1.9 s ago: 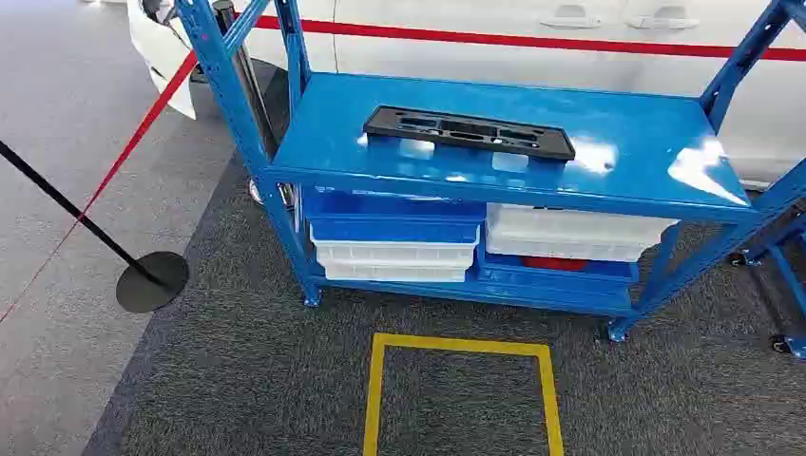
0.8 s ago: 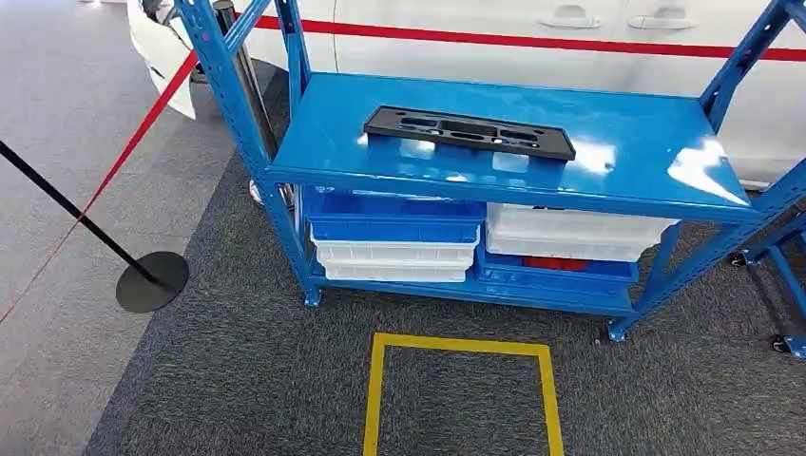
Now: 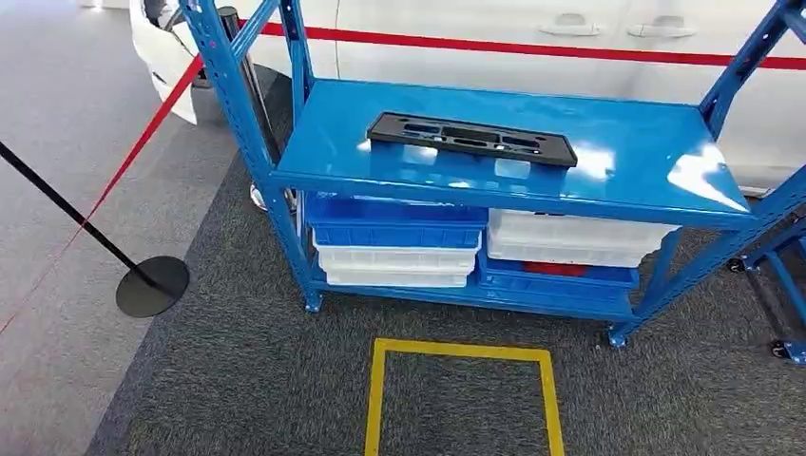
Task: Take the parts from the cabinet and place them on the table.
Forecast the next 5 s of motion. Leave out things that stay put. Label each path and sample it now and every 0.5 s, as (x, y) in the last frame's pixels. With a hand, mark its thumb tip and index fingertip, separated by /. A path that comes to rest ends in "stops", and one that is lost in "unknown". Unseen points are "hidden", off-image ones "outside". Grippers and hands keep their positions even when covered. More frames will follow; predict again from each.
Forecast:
black license plate holder: (472, 139) (451, 157) (459, 216) (474, 295) (494, 351) (495, 368) (502, 339) (497, 300) (498, 274) (503, 267) (501, 266)

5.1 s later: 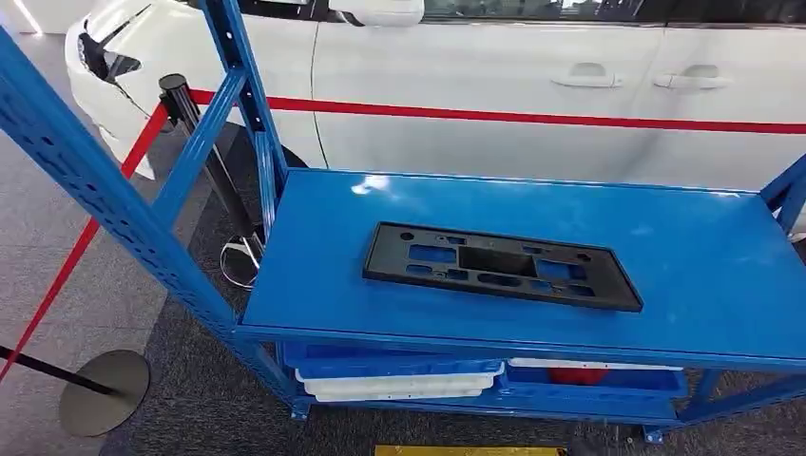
right robot hand: outside (719, 402)/(672, 366) (769, 383)/(755, 375) (800, 361)/(804, 390) (785, 345)/(797, 368) (537, 227)/(676, 176) (401, 252)/(448, 176) (389, 267)/(412, 193) (388, 274)/(401, 201) (373, 286)/(371, 213) (356, 304)/(353, 226)

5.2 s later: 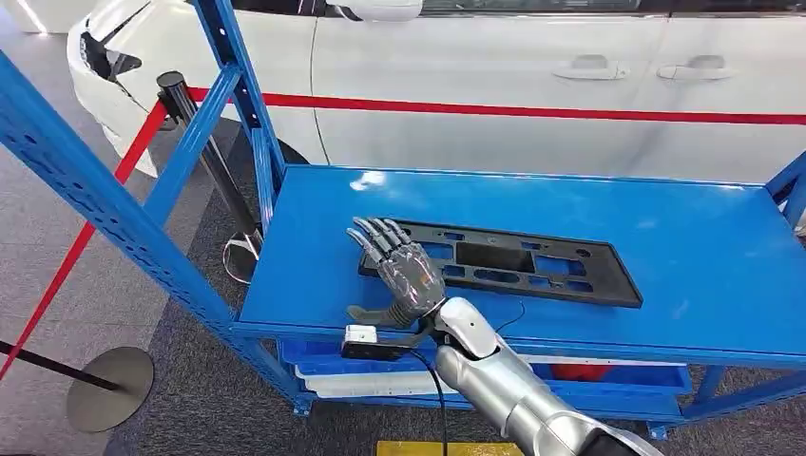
black license plate holder: (497, 262) (497, 262) (497, 262) (497, 262) (499, 261) (509, 255) (519, 249) (518, 239) (544, 173) (621, 119) (650, 96)
right robot hand: (350, 310)/(349, 231) (348, 304)/(356, 225) (374, 283)/(388, 210) (396, 286)/(393, 214) (418, 282)/(404, 214) (451, 271)/(431, 210) (469, 260)/(451, 221) (469, 251)/(455, 231) (526, 189)/(516, 164) (703, 129)/(664, 121) (798, 98)/(738, 101)

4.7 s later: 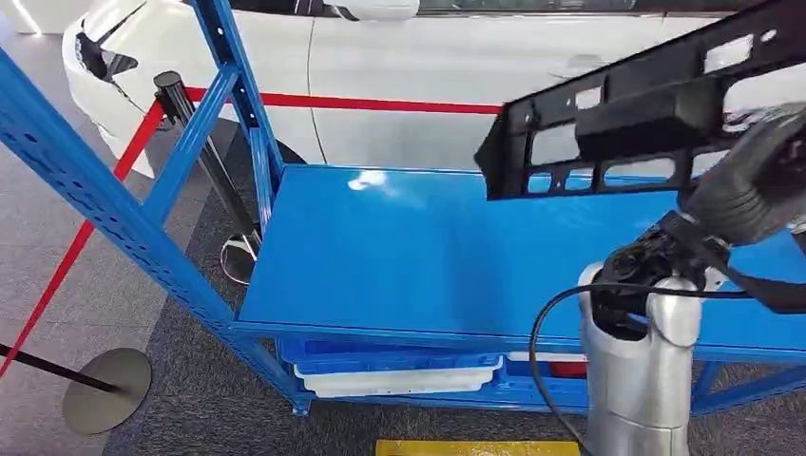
black license plate holder: (660, 107) (643, 89) (633, 106) (634, 115) (635, 125) (632, 129) (632, 129) (631, 132) (627, 139) (643, 154) (661, 176)
right robot hand: (796, 113)/(735, 120) (800, 87)/(739, 88) (796, 91)/(726, 99) (792, 99)/(721, 109) (792, 115)/(725, 121) (789, 120)/(722, 125) (789, 121)/(721, 126) (784, 125)/(720, 131) (773, 130)/(714, 137) (789, 159)/(729, 160) (797, 194)/(746, 187)

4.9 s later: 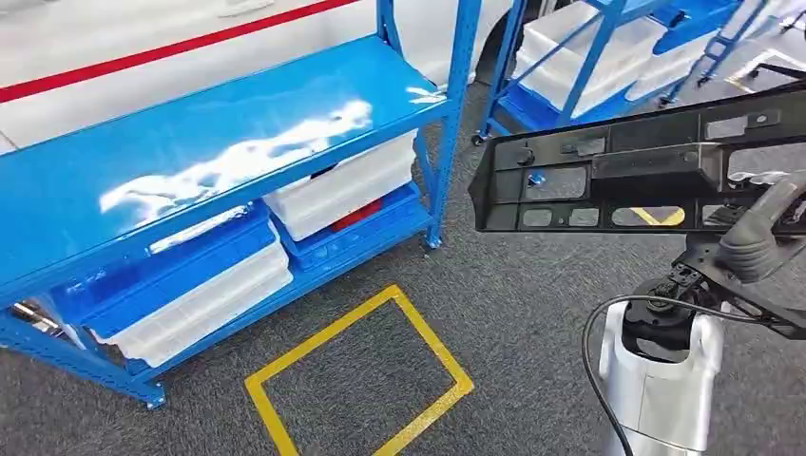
black license plate holder: (652, 166) (696, 215) (720, 243) (729, 251) (737, 258) (725, 269) (716, 299) (732, 309) (750, 313) (753, 310) (747, 292)
right robot hand: (795, 180)/(737, 176) (804, 249)/(781, 228) (804, 283)/(796, 261) outside outside (804, 309)/(802, 287) (804, 336)/(797, 311) outside outside outside outside

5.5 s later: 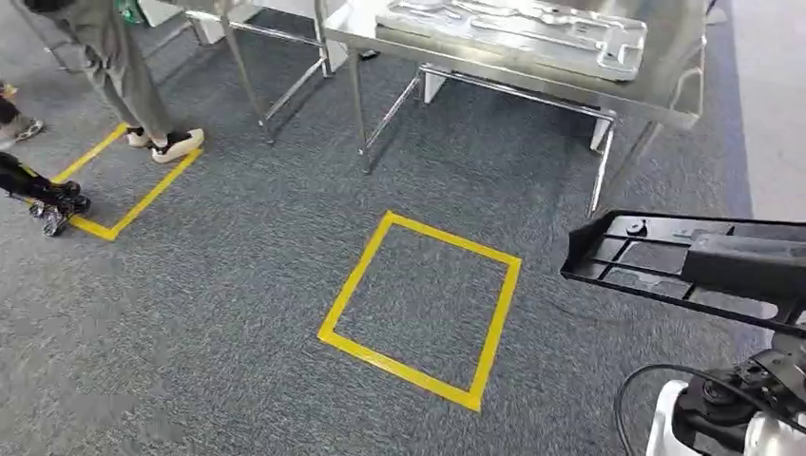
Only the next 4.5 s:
black license plate holder: (740, 273) (738, 270) (736, 268) (728, 263) (714, 256) (699, 248) (664, 145) (626, 45) (623, 4) (613, 1)
right robot hand: outside outside outside (803, 298)/(791, 270) (799, 270)/(769, 254) (795, 243)/(747, 237) (769, 117)/(714, 130) (733, 1)/(680, 10) outside outside

